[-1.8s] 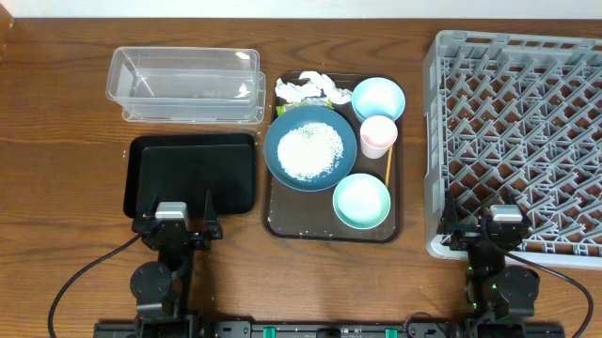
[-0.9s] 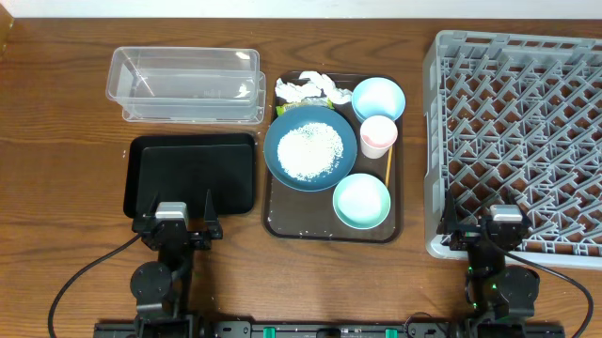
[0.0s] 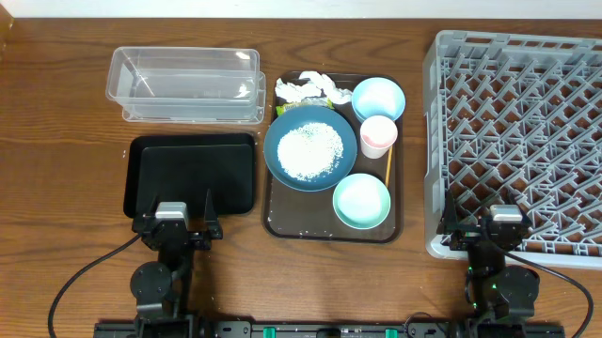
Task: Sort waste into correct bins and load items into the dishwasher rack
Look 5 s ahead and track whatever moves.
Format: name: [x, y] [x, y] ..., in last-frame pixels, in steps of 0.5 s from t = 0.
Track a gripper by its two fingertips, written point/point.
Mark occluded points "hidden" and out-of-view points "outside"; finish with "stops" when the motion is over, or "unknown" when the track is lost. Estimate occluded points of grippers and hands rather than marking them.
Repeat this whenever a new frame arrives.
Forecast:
left gripper: [156, 192]/[209, 190] [156, 192]/[209, 190] [184, 178]/[239, 196] [208, 142]/[251, 164] [236, 116]/[265, 139] [269, 126]/[283, 141] [276, 139]/[287, 151] [277, 142]/[282, 160] [293, 133]/[302, 157] [314, 141]/[328, 165] [315, 140]/[331, 163]

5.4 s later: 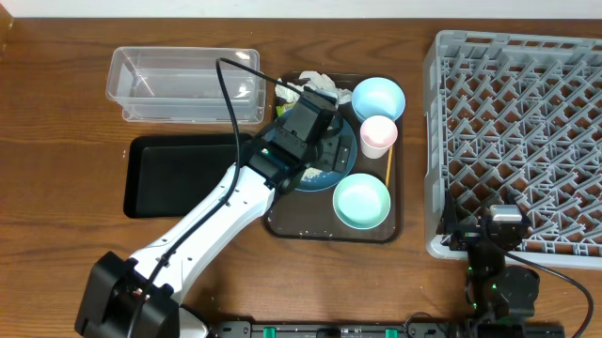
left gripper: [325, 146]/[340, 167] [330, 152]/[346, 173] [335, 158]/[351, 178] [338, 161]/[353, 181] [337, 161]/[352, 181] [337, 162]/[350, 180] stops

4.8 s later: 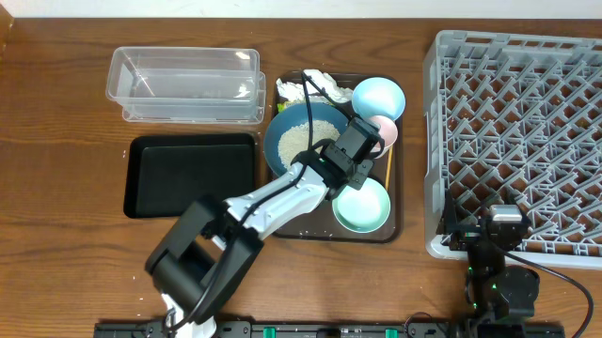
dark blue plate: [309, 145] [310, 145] [310, 145] [310, 145] [310, 143] [312, 143] [309, 138] [270, 137] [237, 155] [236, 155] [231, 153]
pile of white rice: [309, 147] [309, 147] [309, 147] [309, 147] [310, 147] [313, 146] [310, 143] [269, 143] [229, 169] [227, 171] [219, 171]
left gripper: [341, 166]/[348, 175] [339, 161]/[353, 178] [339, 163]/[352, 181] [339, 165]/[350, 184] [341, 167]/[348, 177] [344, 166]/[349, 173] [344, 159]/[349, 167] [306, 147]/[311, 155] [267, 138]/[273, 145] [260, 130]/[266, 134] [249, 121]/[255, 126]

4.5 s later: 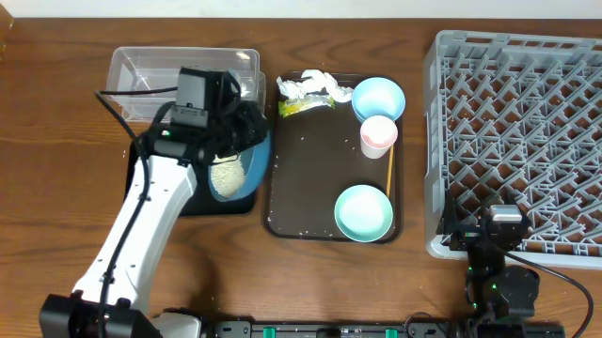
dark blue plate: [236, 155] [231, 153] [227, 150] [217, 152] [207, 154] [198, 155] [191, 150] stops
pile of white rice: [227, 171] [219, 171] [211, 171] [206, 175] [201, 179] [196, 182] stops
left gripper: [260, 130]/[266, 134] [249, 121]/[255, 126] [239, 113]/[245, 118] [224, 115]/[230, 120] [210, 117]/[216, 122] [196, 119]/[202, 123] [186, 116]/[191, 120] [181, 115]/[186, 119] [181, 115]/[185, 120] [181, 119]/[186, 122] [183, 121]/[188, 125]

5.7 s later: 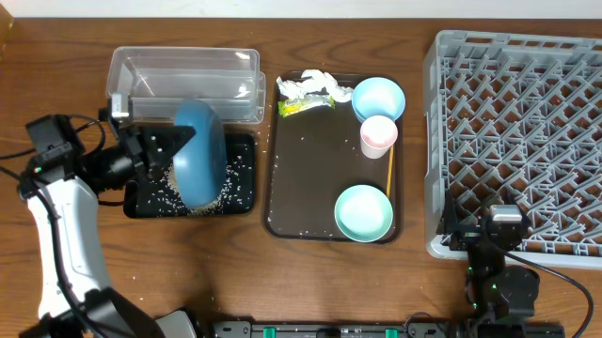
dark blue plate: [199, 154] [246, 152] [292, 151] [306, 154] [313, 159] stops
left gripper: [190, 128]/[196, 132] [252, 135]/[257, 140] [313, 141]/[319, 148] [332, 146]/[337, 153] [340, 150]/[345, 158] [337, 140]/[348, 162] [327, 146]/[335, 171] [317, 154]/[321, 183] [308, 169]/[310, 201] [304, 177]/[304, 211] [308, 178]/[308, 211]

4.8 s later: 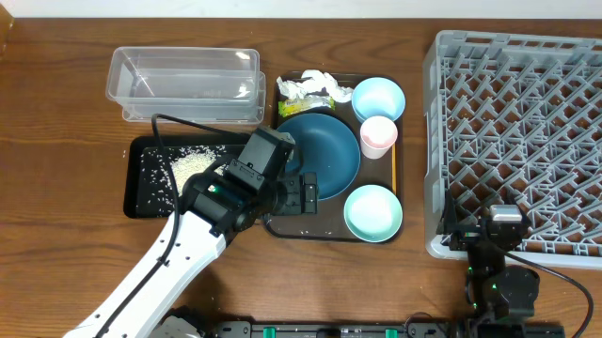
left gripper: [307, 176]/[307, 208] [310, 182]/[309, 215] [335, 183]/[331, 214] [343, 181]/[339, 211] [342, 176]/[339, 207] [326, 148]/[329, 177] [309, 109]/[309, 142] [252, 105]/[248, 134] [182, 115]/[185, 129] [154, 118]/[160, 127] [154, 118]/[160, 127]
right gripper: [449, 191]/[508, 190] [449, 191]/[508, 190] [449, 191]/[508, 190] [449, 191]/[508, 190] [449, 191]/[508, 190] [449, 191]/[508, 190] [449, 191]/[508, 190] [449, 191]/[508, 190] [449, 189]/[509, 188] [452, 178]/[516, 175] [454, 182]/[521, 163]

